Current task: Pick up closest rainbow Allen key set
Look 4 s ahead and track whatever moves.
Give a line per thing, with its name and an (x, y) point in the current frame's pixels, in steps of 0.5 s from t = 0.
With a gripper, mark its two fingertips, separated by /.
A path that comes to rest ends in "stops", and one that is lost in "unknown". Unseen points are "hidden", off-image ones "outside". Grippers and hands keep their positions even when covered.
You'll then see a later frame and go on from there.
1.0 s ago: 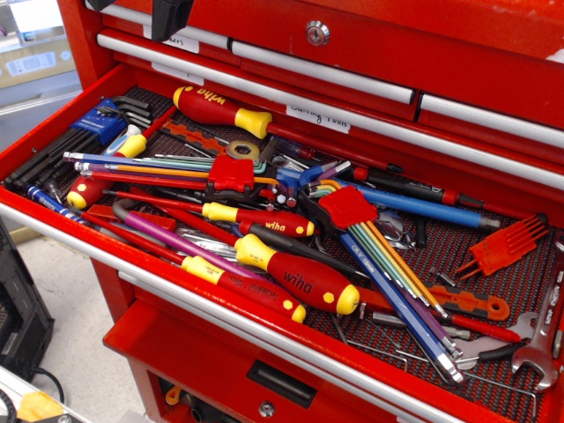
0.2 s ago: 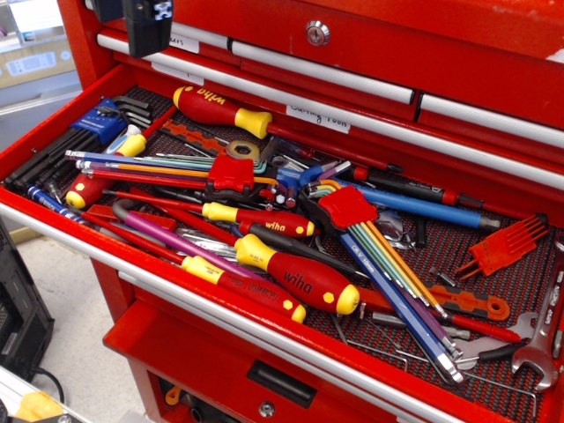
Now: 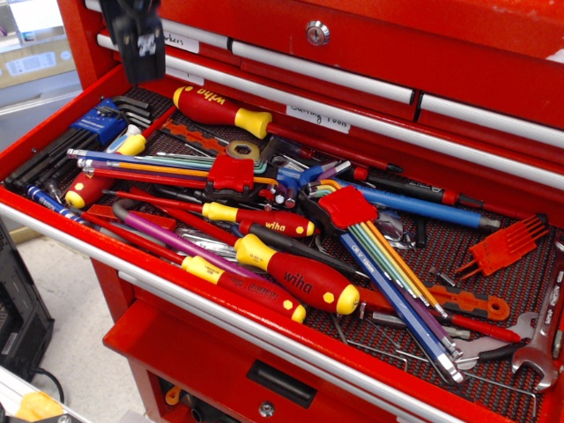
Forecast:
rainbow Allen key set: (182, 172) (183, 172) (183, 171) (183, 171) (183, 171) (183, 170) (182, 168) (182, 167) (183, 141)
black robot gripper: (146, 81)/(126, 45) (150, 98)/(158, 61) (161, 125)/(179, 91) (170, 154)/(187, 121) (176, 174)/(192, 141) (181, 181)/(195, 148) (182, 184)/(194, 153) (183, 187)/(193, 158) (181, 160)/(189, 130)

